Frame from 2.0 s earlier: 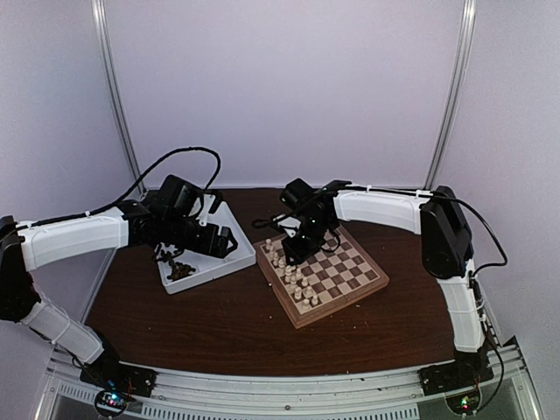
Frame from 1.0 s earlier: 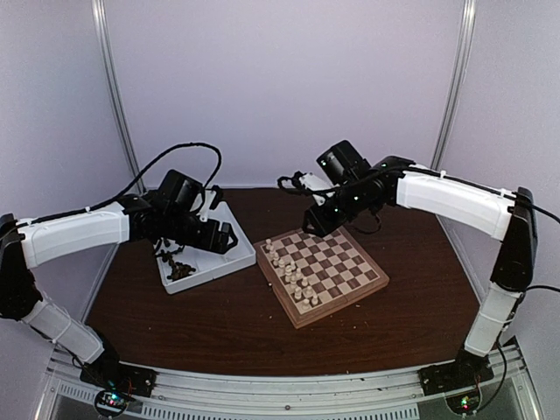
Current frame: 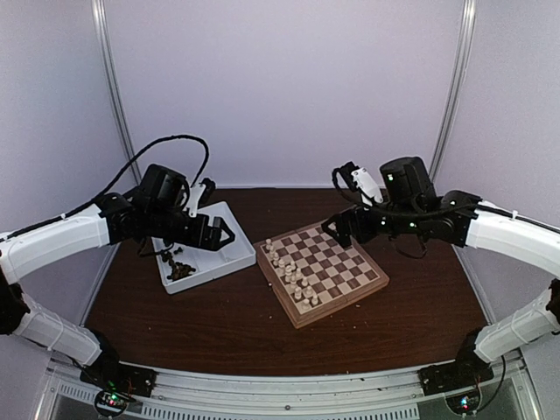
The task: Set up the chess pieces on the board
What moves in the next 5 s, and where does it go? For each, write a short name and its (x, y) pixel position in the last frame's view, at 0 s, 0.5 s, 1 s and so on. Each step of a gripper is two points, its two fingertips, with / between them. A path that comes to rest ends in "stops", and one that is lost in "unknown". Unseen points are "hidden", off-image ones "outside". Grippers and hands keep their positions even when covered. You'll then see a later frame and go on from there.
white plastic tray: (202, 247) (202, 247) (202, 247) (202, 247) (202, 247) (202, 247) (202, 247) (196, 250) (184, 256) (178, 259) (179, 258)
white chess pawn: hidden hidden hidden hidden hidden hidden hidden hidden (205, 276) (197, 275) (205, 265)
white chess pawn: hidden hidden hidden hidden hidden hidden hidden hidden (202, 275) (194, 273) (200, 262)
pile of dark chess pieces: (176, 264) (176, 264) (176, 264) (176, 264) (176, 264) (176, 264) (176, 264) (169, 266) (155, 269) (148, 261) (157, 243)
robot's left gripper: (208, 234)/(234, 237) (208, 207)/(230, 201) (200, 174)/(217, 155) (195, 194)/(217, 184) (186, 233)/(214, 235) (203, 248)/(224, 253) (205, 236)/(232, 235) (211, 250)/(221, 249) (189, 284)/(189, 284) (201, 246)/(202, 246) (192, 268)/(192, 268)
robot's right gripper: (324, 226)/(353, 211) (345, 215)/(376, 204) (358, 214)/(391, 204) (367, 221)/(399, 211) (353, 231)/(384, 223) (359, 237)/(389, 226) (360, 246)/(393, 236) (356, 227)/(390, 219) (362, 235)/(395, 223) stops

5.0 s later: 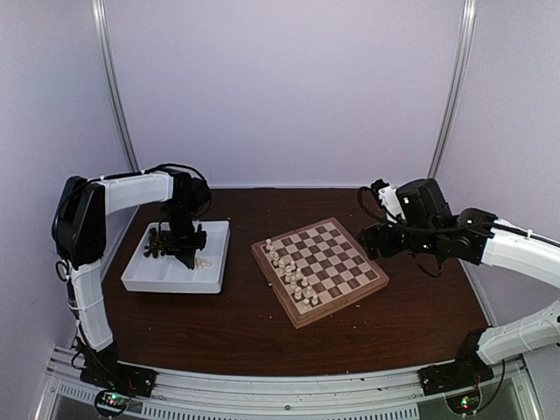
robot's left gripper: (192, 268)/(192, 268) (193, 276)/(202, 276) (199, 263)/(205, 264) (204, 263)/(212, 268) (207, 264)/(214, 269) (207, 264)/(215, 272) (206, 265)/(214, 272) (205, 262)/(217, 270) (199, 241)/(210, 246) (198, 262)/(207, 262) (200, 273)/(209, 271)
robot's right gripper: (359, 237)/(390, 224) (356, 240)/(387, 225) (357, 241)/(389, 225) (358, 242)/(389, 225) (359, 245)/(390, 227) (359, 244)/(390, 227) (359, 244)/(390, 227) (358, 241)/(389, 224) (357, 245)/(385, 229) (350, 240)/(378, 224) (350, 244)/(377, 228)

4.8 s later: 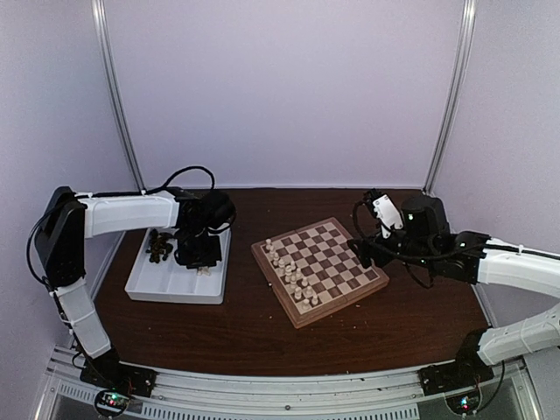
white chess pawn: (204, 271) hidden hidden hidden (215, 257) (245, 247) hidden hidden hidden hidden hidden
robot's left gripper: (198, 266)/(208, 265) (204, 276)/(213, 274) (202, 271)/(211, 268) (205, 268)/(206, 268) (213, 258)/(215, 258) (239, 255)/(241, 255) (280, 252)/(281, 252) (288, 247)/(289, 246) stops
robot's right gripper: (349, 242)/(376, 226) (350, 243)/(377, 226) (349, 244)/(375, 227) (345, 248)/(371, 230) (330, 248)/(351, 230) (297, 274)/(310, 241) (282, 264)/(298, 232) (281, 264)/(294, 239) (281, 258)/(292, 239) stops

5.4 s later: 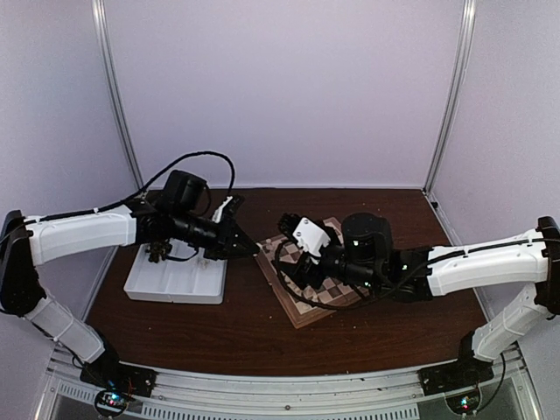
white chess pawn: (257, 253) hidden hidden hidden (201, 278) (201, 278) (201, 278) hidden hidden (214, 265) (259, 237)
robot's left gripper: (256, 252)/(257, 251) (202, 271)/(205, 271) (197, 281)/(200, 282) (196, 281)/(203, 284) (195, 272)/(205, 277) (197, 274)/(205, 277) (200, 269)/(208, 272) (198, 275)/(205, 278) (199, 277)/(204, 279) (207, 262)/(209, 263) (262, 231)/(264, 232)
robot's right gripper: (273, 262)/(293, 232) (277, 265)/(297, 235) (286, 265)/(306, 234) (288, 266)/(308, 235) (289, 269)/(308, 238) (290, 270)/(309, 239) (331, 255)/(356, 233) (345, 255)/(370, 236) (345, 256)/(370, 236) (346, 254)/(372, 236) (367, 250)/(392, 236)

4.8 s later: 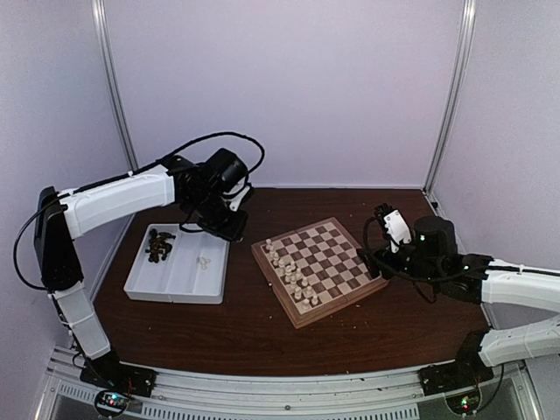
white chess pawn: (240, 240) (288, 234) (288, 243) (289, 250) (288, 255) stops
robot's left gripper: (236, 237)/(239, 238) (285, 231)/(287, 232) (291, 237)/(293, 238) (287, 248)/(289, 249) (288, 251)/(290, 253) (287, 254)/(289, 256) (287, 256)/(289, 258) (287, 254)/(290, 256) (287, 254)/(290, 257) (286, 254)/(290, 258) (290, 247)/(295, 251)
robot's right gripper: (358, 251)/(383, 236) (373, 253)/(398, 240) (373, 263)/(396, 248) (369, 263)/(393, 248) stops

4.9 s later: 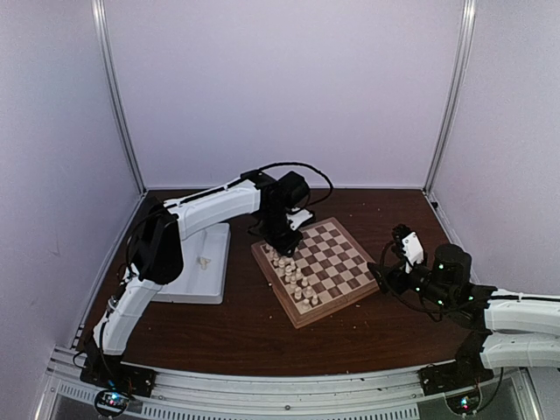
white chess pawn: (203, 262) (203, 262) (203, 262) hidden hidden hidden (202, 260) (205, 261) (209, 263) (221, 261) hidden
robot's left gripper: (286, 252)/(292, 256) (278, 231)/(284, 235) (218, 245)/(223, 247) (202, 262)/(208, 263) (202, 260)/(210, 261) (202, 263)/(206, 263) (200, 265)/(204, 265) (198, 259)/(202, 258) (207, 261)/(211, 258) (222, 257)/(225, 254) (228, 264)/(230, 262)
robot's right gripper: (368, 264)/(392, 248) (368, 265)/(391, 249) (367, 266)/(390, 250) (367, 266)/(390, 250) (367, 266)/(390, 250) (367, 267)/(389, 251) (369, 262)/(391, 245) (323, 253)/(341, 233) (259, 273)/(276, 248) (228, 275)/(241, 245) (222, 276)/(233, 253)

